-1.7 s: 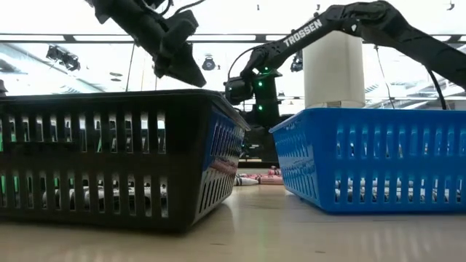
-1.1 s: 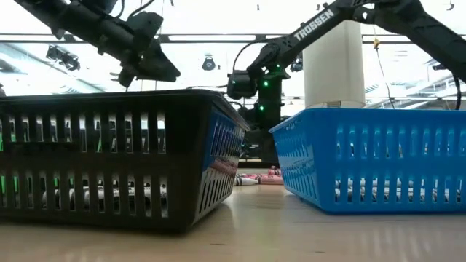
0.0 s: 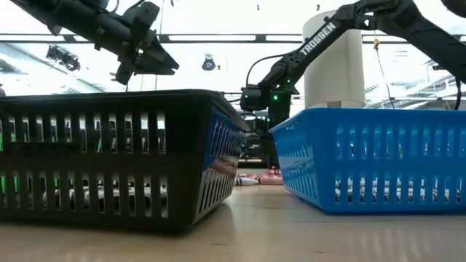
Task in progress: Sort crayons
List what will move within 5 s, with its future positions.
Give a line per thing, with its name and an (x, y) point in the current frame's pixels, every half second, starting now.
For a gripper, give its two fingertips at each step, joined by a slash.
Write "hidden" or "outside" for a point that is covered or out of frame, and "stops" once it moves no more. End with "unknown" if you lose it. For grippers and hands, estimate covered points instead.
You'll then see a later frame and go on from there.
dark pink crayon: (267, 175) (264, 171) (262, 168) (259, 162) (270, 136) (333, 95) (395, 76) hidden hidden hidden hidden
robot's left gripper: (175, 72)/(179, 67) (174, 76)/(177, 71) (174, 75)/(177, 69) (161, 94)/(168, 86) (162, 94)/(167, 83) (166, 84)/(170, 70) (168, 83)/(172, 70) (174, 75)/(178, 62) (176, 71)/(180, 58) (176, 68)/(179, 53) (173, 66)/(174, 49)
robot's right gripper: (270, 169)/(277, 169) (268, 170)/(268, 170) (267, 166)/(267, 166) (258, 162)/(258, 162) (249, 136)/(250, 137) (336, 89)/(337, 89) outside outside outside (423, 52)/(433, 62) (331, 95)/(338, 104)

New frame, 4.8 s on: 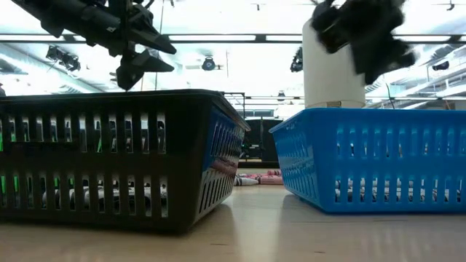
white crayon: hidden hidden hidden hidden hidden hidden hidden hidden (234, 50) (256, 43) (256, 41)
robot's left gripper: (174, 68)/(176, 52) (172, 74)/(175, 58) (157, 84)/(166, 74) (78, 143)/(88, 144) (60, 168)/(73, 169) (54, 177)/(54, 177) (90, 156)/(90, 156) (201, 79)/(201, 79) (241, 46)/(241, 46) (256, 40)/(257, 39) (257, 37)/(257, 37)
robot's right gripper: (361, 76)/(369, 85) (318, 89)/(323, 98) (314, 88)/(315, 93) (278, 72)/(280, 77) (280, 69)/(281, 75) (279, 68)/(281, 74) (278, 70)/(280, 75) (248, 58)/(251, 66) (234, 21)/(239, 37) (238, 24)/(240, 36) (251, 27)/(253, 38)

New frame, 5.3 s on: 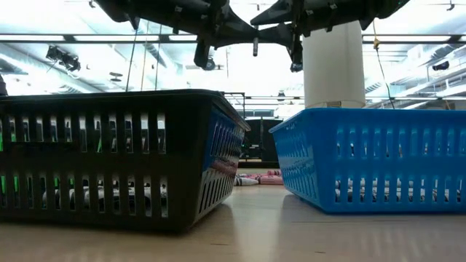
white crayon: (256, 40) (269, 50) (282, 61) (306, 76) (345, 111) (375, 186) stops
robot's left gripper: (257, 36)/(257, 35) (256, 37)/(257, 36) (246, 63)/(255, 46) (231, 42)/(237, 26) outside (190, 20)/outside (168, 89)/(165, 68) (184, 144)/(189, 135) (199, 161)/(205, 156) (199, 177)/(205, 175) (193, 178)/(194, 179)
robot's right gripper: (250, 24)/(252, 35) (251, 31)/(251, 32) (257, 42)/(257, 43) (294, 63)/(294, 66) (319, 105)/(320, 108) (346, 125)/(346, 130) (314, 93)/(316, 102) (294, 72)/(296, 78) (282, 54)/(284, 61) stops

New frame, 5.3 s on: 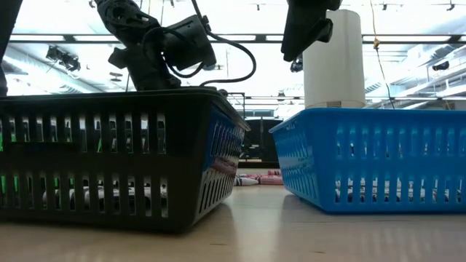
white crayon: hidden hidden hidden (258, 3) hidden hidden hidden hidden (280, 2) (298, 28) (329, 72)
robot's left gripper: (191, 179)/(191, 179) (211, 151)/(211, 150) (245, 75)/(245, 74) outside outside outside outside outside (261, 11)/outside (232, 69)/(235, 53) (197, 81)/(195, 62)
robot's right gripper: (285, 56)/(287, 62) (286, 32)/(289, 40) (267, 12)/(272, 19) outside outside outside outside outside outside (281, 8)/(282, 10) (294, 1)/(295, 4)

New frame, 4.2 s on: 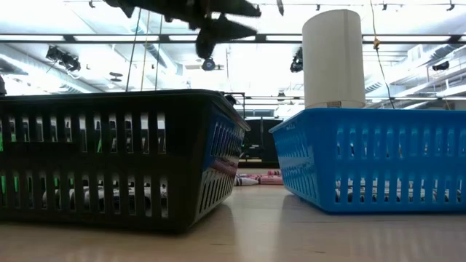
white crayon: (280, 2) (311, 46) (342, 89) (373, 132) (384, 163) (386, 185) stops
robot's left gripper: (256, 33)/(260, 16) (216, 79)/(218, 63) (190, 77)/(187, 57) (174, 73)/(168, 50) (171, 111)/(167, 103) (163, 168)/(160, 168) (156, 182)/(152, 183) (155, 185)/(153, 187) (152, 187)/(152, 187) (167, 154)/(167, 154) (178, 109)/(178, 109)
robot's right gripper: outside (285, 12)/(286, 14) (306, 9)/(307, 12) (340, 119)/(341, 121) (351, 107)/(352, 117) (315, 47)/(319, 59) (296, 47)/(300, 58) (287, 38)/(292, 49) (286, 39)/(290, 50) (282, 42)/(287, 52) (280, 41)/(285, 51)

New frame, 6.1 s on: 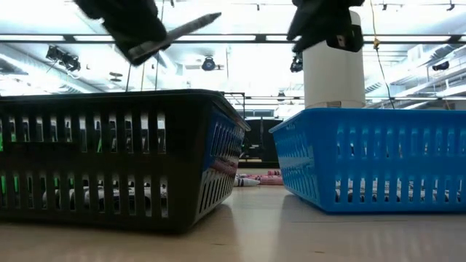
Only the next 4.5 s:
white crayon: (174, 34) (228, 56) (307, 77) (343, 130) (357, 184) stops
robot's left gripper: (163, 43)/(162, 41) (204, 68)/(204, 66) (303, 86)/(304, 84) (334, 108)/(337, 105) (305, 107)/(313, 93) (245, 77)/(241, 74) (187, 83)/(183, 78) (179, 60)/(177, 53) (170, 63)/(166, 55) (178, 61)/(178, 49)
robot's right gripper: (289, 43)/(294, 52) (322, 60)/(329, 69) (388, 78)/(395, 82) (394, 60)/(401, 63) (390, 59)/(396, 62) (368, 46)/(371, 52) (331, 33)/(332, 40) (279, 55)/(281, 63) (253, 32)/(256, 38) (254, 23)/(258, 31)

